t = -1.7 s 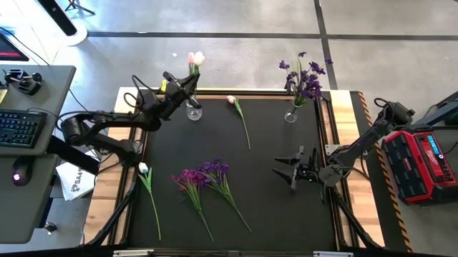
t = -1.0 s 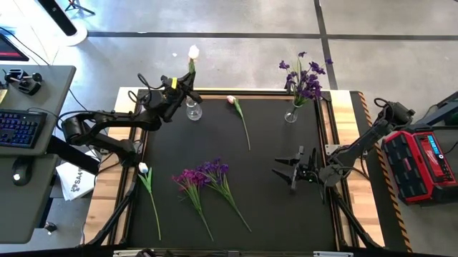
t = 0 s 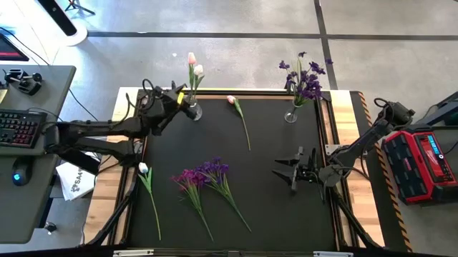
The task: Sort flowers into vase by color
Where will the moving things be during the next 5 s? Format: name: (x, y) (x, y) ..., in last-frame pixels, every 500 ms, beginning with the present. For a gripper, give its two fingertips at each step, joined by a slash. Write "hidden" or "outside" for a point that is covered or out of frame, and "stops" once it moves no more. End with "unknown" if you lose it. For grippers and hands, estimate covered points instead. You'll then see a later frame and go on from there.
purple flower bunch: (223, 189) (223, 189) (223, 189) (223, 189) (223, 189) (223, 189) (223, 188) (227, 184) (235, 174) (247, 160) (259, 146)
left gripper: (185, 84)/(195, 93) (187, 112)/(196, 124) (190, 139)/(196, 155) (192, 162)/(196, 181) (187, 170)/(190, 188) (185, 180)/(185, 194) (186, 187)/(187, 198) (191, 185)/(192, 195) (197, 180)/(195, 191) (202, 179)/(199, 190) (207, 178)/(204, 189)
right gripper: (274, 160)/(271, 170) (270, 164)/(268, 174) (266, 168)/(265, 179) (260, 172)/(260, 184) (245, 180)/(249, 193) (234, 195)/(240, 206) (231, 205)/(236, 210) (236, 196)/(238, 199) (246, 179)/(248, 181) (257, 167)/(257, 169) (268, 155)/(267, 157)

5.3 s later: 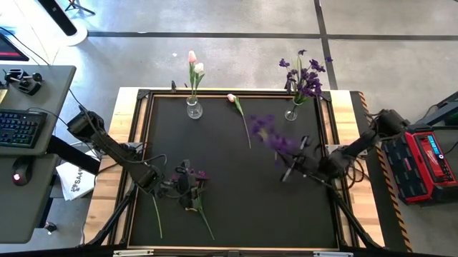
purple flower bunch: (277, 142) (309, 86) (312, 70) (301, 65) (294, 66) (291, 69) (292, 72) (293, 76) (294, 79) stops
right gripper: (283, 153)/(281, 155) (310, 104)/(307, 106) (312, 89)/(309, 90) (304, 81)/(301, 83) (298, 81)/(295, 82) (295, 82)/(292, 83) (296, 86)/(293, 88) (298, 92)/(290, 94) (300, 99)/(283, 104) (284, 126)/(271, 132) (264, 151)/(259, 160)

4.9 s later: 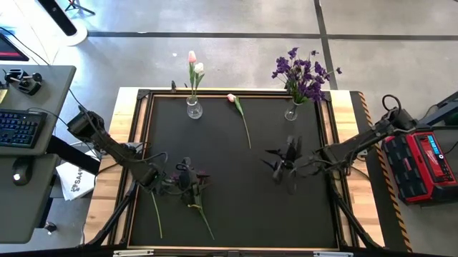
left gripper: (211, 175)/(210, 183) (212, 170)/(211, 179) (213, 168)/(213, 178) (208, 164)/(205, 180) (207, 163)/(205, 179) (207, 163)/(206, 178) (206, 164)/(205, 179) stops
right gripper: (265, 151)/(260, 159) (262, 151)/(258, 161) (253, 153)/(247, 166) (245, 157)/(243, 172) (246, 148)/(242, 160) (246, 140)/(240, 151) (247, 138)/(240, 148) (247, 134)/(239, 143) (247, 132)/(240, 140) stops

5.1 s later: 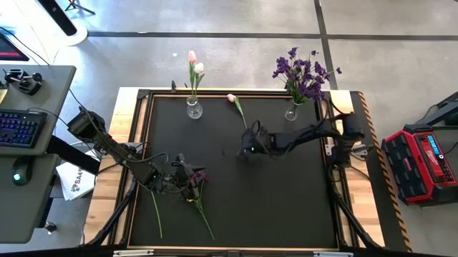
pink tulip: (240, 119) (241, 118) (242, 118) (243, 134) (242, 153) (238, 166) (234, 188) (230, 200) (228, 197) stops
left gripper: (206, 167)/(205, 180) (206, 167)/(205, 180) (206, 167)/(205, 180) (208, 170)/(207, 181) (213, 175)/(214, 183) (218, 184)/(223, 187) (209, 186)/(214, 190) (204, 185)/(208, 192) (205, 180)/(205, 195) (217, 175)/(211, 200) (228, 180)/(219, 202)
right gripper: (249, 132)/(241, 139) (248, 128)/(244, 132) (248, 125)/(246, 127) (253, 142)/(251, 145) (256, 161)/(255, 163) (253, 171)/(252, 173) (247, 186)/(247, 188) (243, 195)/(243, 197) (241, 193)/(241, 195) stops

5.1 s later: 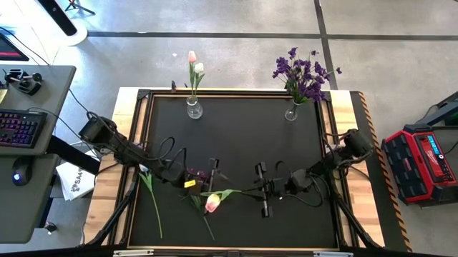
pink tulip: (227, 195) (227, 194) (227, 194) (213, 171) (199, 147) (187, 116) (183, 81) (196, 85) (199, 89) (201, 92) (202, 92)
left gripper: (230, 181)/(221, 202) (232, 182)/(225, 201) (233, 185)/(229, 197) (216, 164)/(214, 173) (199, 143)/(199, 148) (186, 114)/(188, 116) (184, 80)/(186, 82) (195, 82)/(197, 85) (197, 84)/(199, 89) (192, 83)/(197, 94) (178, 112)/(183, 124)
right gripper: (240, 191)/(240, 193) (240, 191)/(240, 193) (240, 191)/(240, 193) (244, 181)/(244, 188) (249, 172)/(247, 183) (250, 168)/(249, 181) (249, 173)/(247, 183) (249, 174)/(246, 183) (248, 174)/(245, 184) (251, 171)/(247, 181) (225, 178)/(224, 196)

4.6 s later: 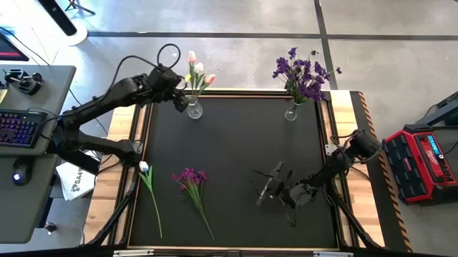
magenta flower bunch: (195, 198) (195, 198) (195, 198) (196, 195) (231, 184) (249, 161) (255, 151) (258, 144) (258, 148) (237, 143) (235, 151)
left gripper: (190, 82)/(196, 95) (175, 120)/(180, 132) (172, 135)/(177, 146) (172, 141)/(176, 153) (174, 144)/(177, 156) (185, 144)/(183, 159) (195, 142)/(192, 159) (205, 140)/(201, 157) (212, 148)/(210, 165) (230, 158)/(224, 171) (237, 153)/(232, 167)
right gripper: (252, 170)/(248, 180) (219, 180)/(218, 200) (203, 196)/(202, 211) (200, 203)/(199, 208) (237, 193)/(235, 195) (255, 168)/(253, 171) (260, 158)/(258, 161) (264, 152)/(262, 155) (264, 156)/(262, 159) (242, 154)/(240, 157) (240, 158)/(239, 161)

